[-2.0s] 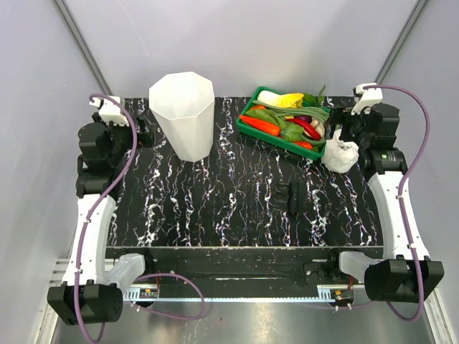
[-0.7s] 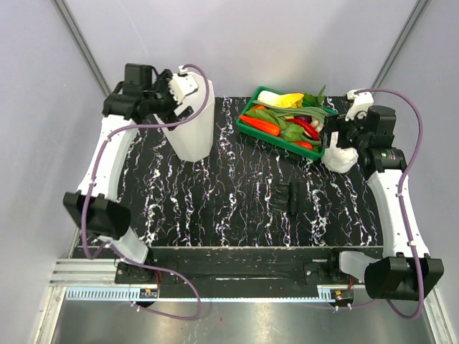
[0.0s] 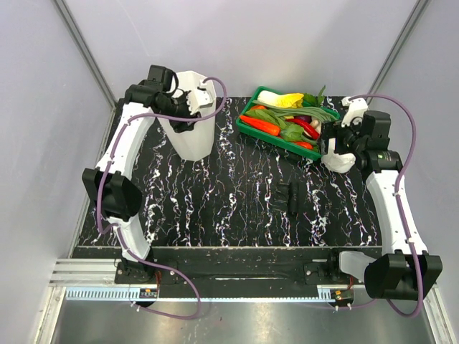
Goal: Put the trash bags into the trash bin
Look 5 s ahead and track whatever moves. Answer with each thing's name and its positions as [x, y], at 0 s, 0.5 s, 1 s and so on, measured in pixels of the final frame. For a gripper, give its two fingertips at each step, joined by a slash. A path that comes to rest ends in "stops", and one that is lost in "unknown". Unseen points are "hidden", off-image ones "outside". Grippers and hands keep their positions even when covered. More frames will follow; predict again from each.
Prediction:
white octagonal trash bin: [184, 115] [180, 130] [175, 145] [170, 149] [170, 147] [172, 150] stops
black trash bag roll: [288, 197] [288, 197] [288, 197] [288, 197] [288, 197] [288, 197] [289, 198] [282, 187] [274, 164] [271, 167] [269, 168]
robot's left gripper: [190, 118]/[194, 129] [191, 133]/[191, 133] [184, 154]/[184, 154] [176, 172]/[176, 172] [178, 169]/[178, 169] [179, 163]/[180, 168] [175, 145]/[184, 170] [177, 116]/[194, 143] [236, 133]/[240, 160] [251, 138]/[251, 162] [261, 147]/[257, 168]
robot's right gripper: [318, 141]/[343, 137] [319, 143]/[343, 138] [314, 150]/[337, 145] [290, 181]/[309, 173] [290, 193]/[308, 186] [290, 197]/[307, 190] [291, 198]/[300, 194] [285, 183]/[288, 182] [274, 158]/[276, 157] [272, 161]/[274, 160] [272, 165]/[273, 164]

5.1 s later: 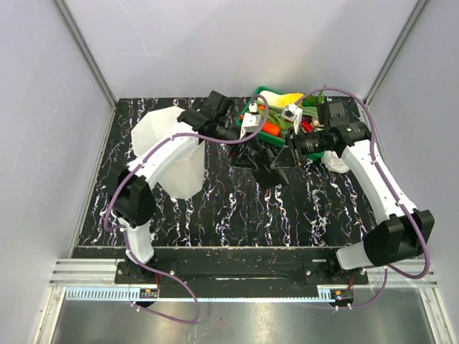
black trash bag roll: [269, 168] [264, 176] [263, 188] [257, 189] [254, 186] [246, 189] [237, 193] [234, 193] [230, 193] [230, 190] [239, 189]
robot's left gripper: [262, 152]/[259, 169] [259, 172]/[259, 172] [257, 185]/[257, 185] [248, 184]/[248, 184] [245, 189]/[245, 189] [231, 194]/[231, 194] [216, 200]/[216, 200] [213, 198]/[213, 198] [211, 197]/[211, 197] [209, 195]/[209, 195] [216, 190]/[216, 190]
robot's right gripper: [272, 165]/[273, 164] [270, 172]/[272, 171] [269, 185]/[270, 184] [279, 184]/[286, 181] [279, 179]/[287, 175] [272, 169]/[281, 166] [261, 168]/[272, 161] [254, 176]/[265, 168] [255, 180]/[266, 172] [257, 179]/[261, 176] [280, 179]/[283, 178]

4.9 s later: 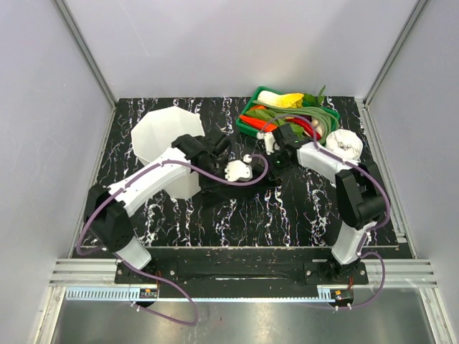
black trash bag roll: [238, 188] [245, 193] [241, 195] [241, 196] [234, 196] [232, 196] [230, 198] [227, 197] [227, 198] [232, 198] [236, 199]
robot's left gripper: [213, 191]/[213, 191] [205, 198]/[205, 198] [200, 202]/[200, 202] [199, 201]/[199, 201] [186, 203]/[186, 203] [183, 203]/[183, 203] [179, 212]/[179, 212] [168, 212]/[168, 212] [170, 215]/[170, 215] [177, 213]/[177, 213] [200, 191]/[200, 194]
robot's right gripper: [274, 178]/[276, 177] [301, 191]/[315, 185] [282, 183]/[296, 176] [275, 187]/[287, 180] [286, 180]/[296, 175] [278, 185]/[289, 178] [275, 191]/[285, 185] [291, 180]/[302, 175] [280, 177]/[291, 171] [277, 182]/[282, 180] [285, 182]/[288, 180]

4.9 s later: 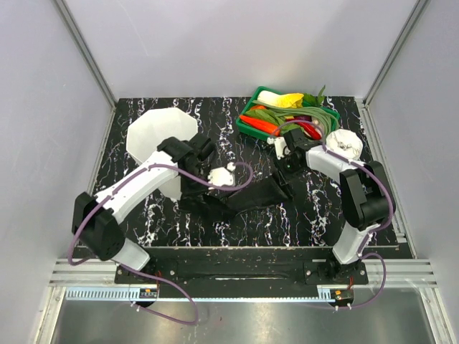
robot's left gripper: [194, 198]/[194, 198] [199, 181]/[202, 203] [238, 167]/[241, 189] [255, 184]/[257, 206] [257, 189]/[258, 209] [259, 203]/[259, 203] [248, 206]/[248, 206] [240, 207]/[240, 207] [230, 207]/[230, 207] [227, 207]/[227, 207] [232, 200]/[232, 203]
robot's right gripper: [283, 183]/[286, 182] [291, 178]/[294, 177] [286, 186]/[288, 185] [294, 183]/[297, 182] [296, 184]/[299, 183] [296, 184]/[299, 183] [297, 185]/[302, 184] [299, 185]/[312, 181] [308, 182]/[320, 178] [327, 179]/[340, 176] [303, 179]/[316, 174]

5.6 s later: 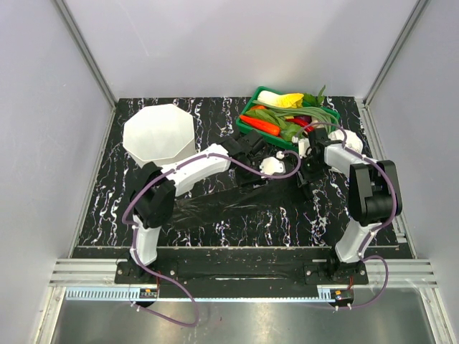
black trash bag roll: [240, 201] [244, 193] [244, 190] [243, 191] [242, 195] [241, 199] [240, 201] stops
robot's left gripper: [248, 181]/[249, 193] [248, 161]/[254, 179] [269, 142]/[274, 162] [273, 154]/[275, 172] [273, 175]/[273, 175] [264, 186]/[264, 186] [260, 191]/[260, 191] [261, 196]/[261, 196] [256, 199]/[256, 199] stops
robot's right gripper: [300, 186]/[307, 184] [299, 164]/[301, 163] [292, 160]/[293, 159] [289, 162]/[291, 161] [290, 170]/[291, 169] [285, 184]/[286, 183] [283, 187]/[284, 186] [284, 192]/[289, 191] [286, 193]/[294, 190] [279, 193]/[289, 189] [274, 194]/[284, 190]

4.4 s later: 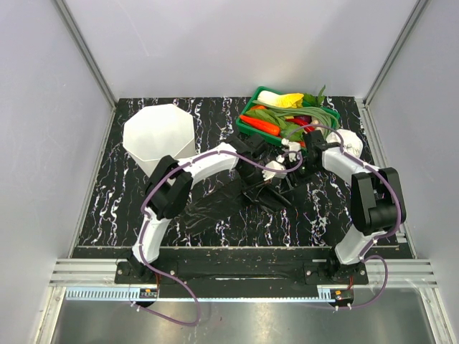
robot's left gripper: [254, 201]/[254, 201] [253, 201]/[253, 201] [252, 203]/[252, 203] [246, 208]/[246, 208] [247, 206]/[247, 206] [247, 204]/[247, 205] [247, 206]/[247, 206] [247, 205]/[247, 205] [248, 205]/[248, 206] [247, 202]/[247, 203] [251, 192]/[251, 193]
robot's right gripper: [280, 192]/[290, 188] [274, 195]/[284, 191] [277, 192]/[287, 188] [286, 183]/[297, 179] [272, 183]/[283, 179] [265, 190]/[275, 185] [263, 186]/[272, 182] [264, 187]/[273, 182] [267, 189]/[276, 184] [268, 193]/[277, 186] [269, 198]/[278, 192]

